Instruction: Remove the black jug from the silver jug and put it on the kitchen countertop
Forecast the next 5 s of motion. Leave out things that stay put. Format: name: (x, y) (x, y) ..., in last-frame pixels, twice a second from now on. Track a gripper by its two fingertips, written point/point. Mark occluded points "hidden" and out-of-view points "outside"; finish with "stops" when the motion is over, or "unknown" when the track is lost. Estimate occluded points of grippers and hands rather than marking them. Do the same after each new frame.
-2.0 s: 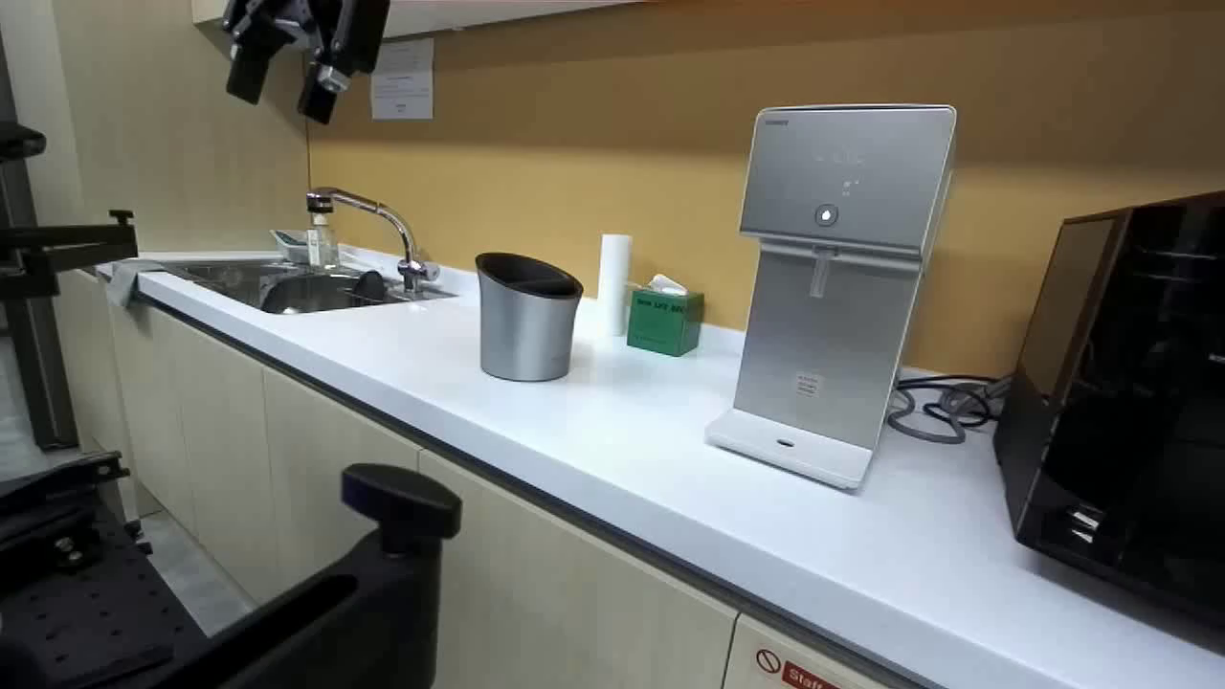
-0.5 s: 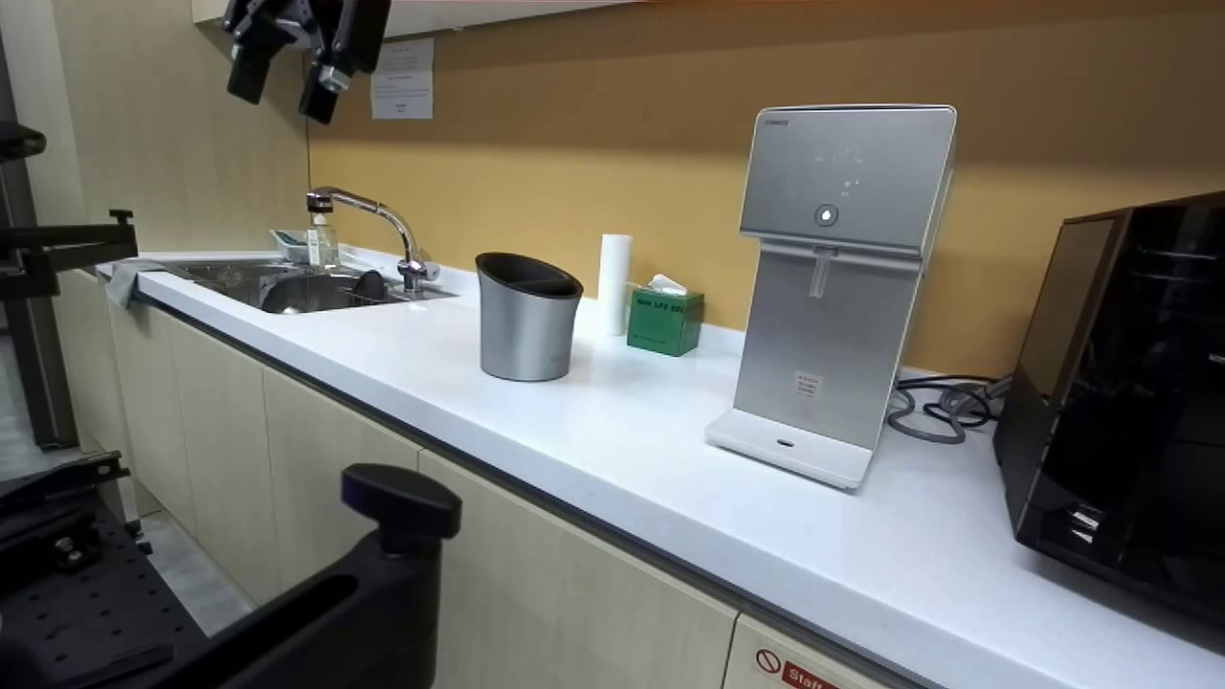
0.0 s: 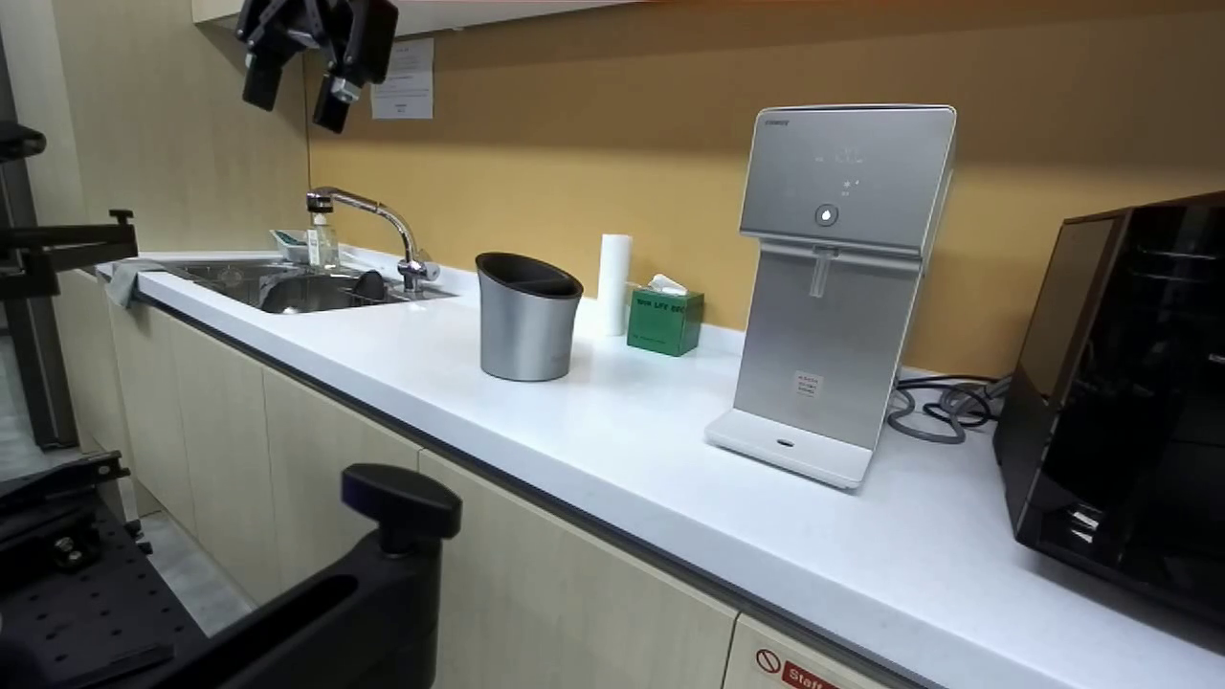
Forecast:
gripper: (327, 128)/(261, 107) (355, 212)/(295, 183) (375, 270)/(348, 251) (465, 263)/(438, 252) (508, 240)/(462, 233) (528, 239)/(482, 232) (547, 250)/(509, 248) (538, 238)/(504, 235) (537, 261)/(503, 252) (543, 268)/(509, 257) (544, 275)/(511, 263)

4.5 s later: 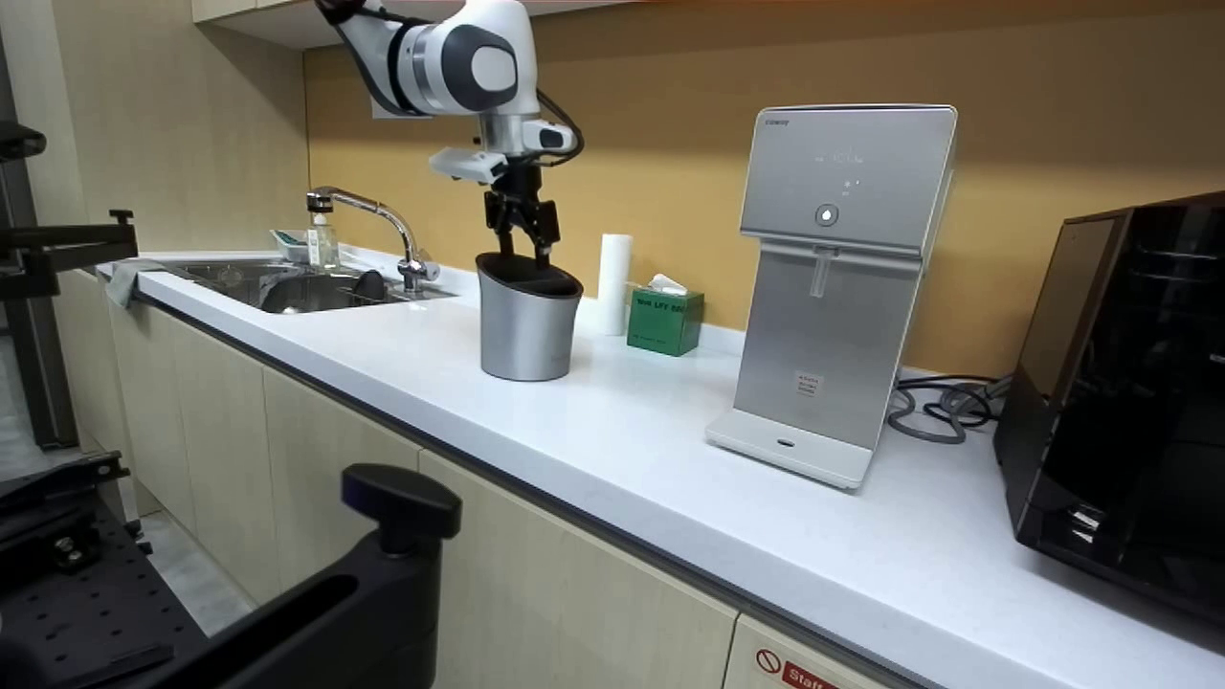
black jug: (528, 308) (528, 308) (528, 308) (528, 308) (528, 308) (525, 308) (518, 298) (511, 285) (507, 254) (523, 195) (552, 167)
gripper: (544, 268)/(510, 257) (544, 276)/(510, 264) (538, 289)/(505, 275) (535, 300)/(502, 286) (540, 298)/(505, 285) (546, 312)/(512, 300) (540, 313)/(522, 307) (526, 293)/(521, 292) (523, 263)/(519, 262) (541, 194)/(537, 194) (575, 162)/(570, 162)

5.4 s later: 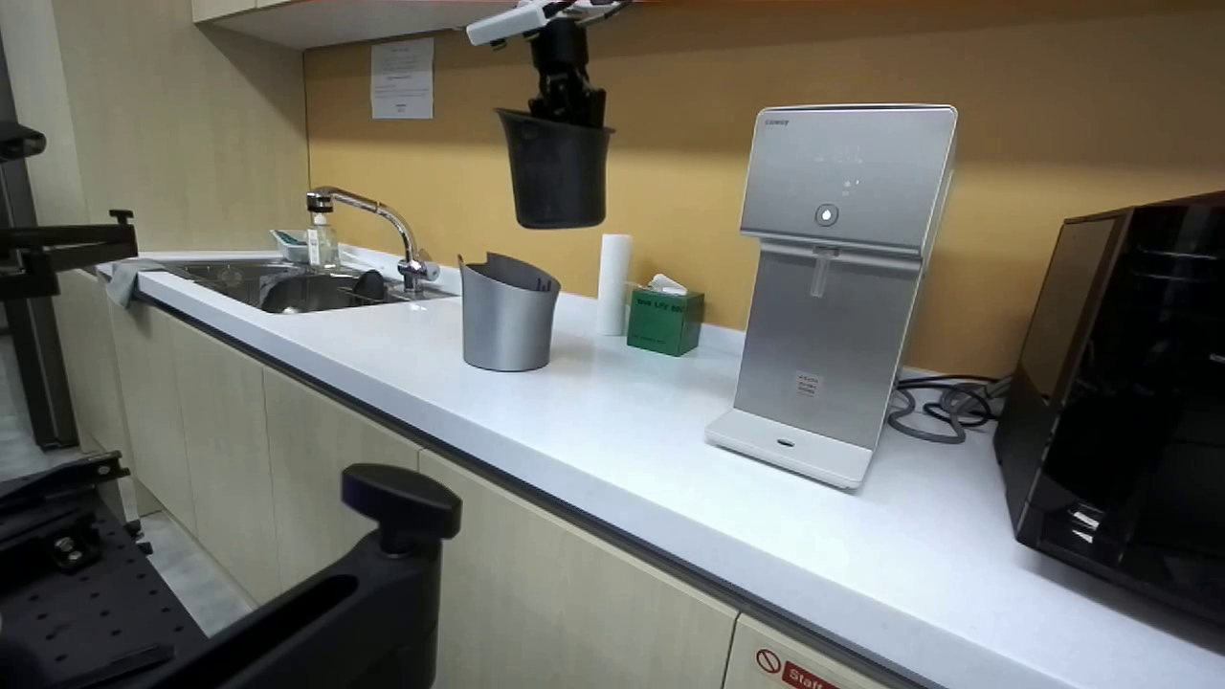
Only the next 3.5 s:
black jug: (557, 168) (575, 192) (589, 223) (594, 262) (584, 297) (565, 326) (556, 342) (553, 348)
gripper: (577, 166)/(573, 166) (593, 190)/(588, 190) (613, 219)/(608, 219) (620, 264)/(616, 262) (603, 300)/(600, 299) (581, 333)/(578, 331) (569, 350)/(566, 348) (576, 347)/(564, 336)

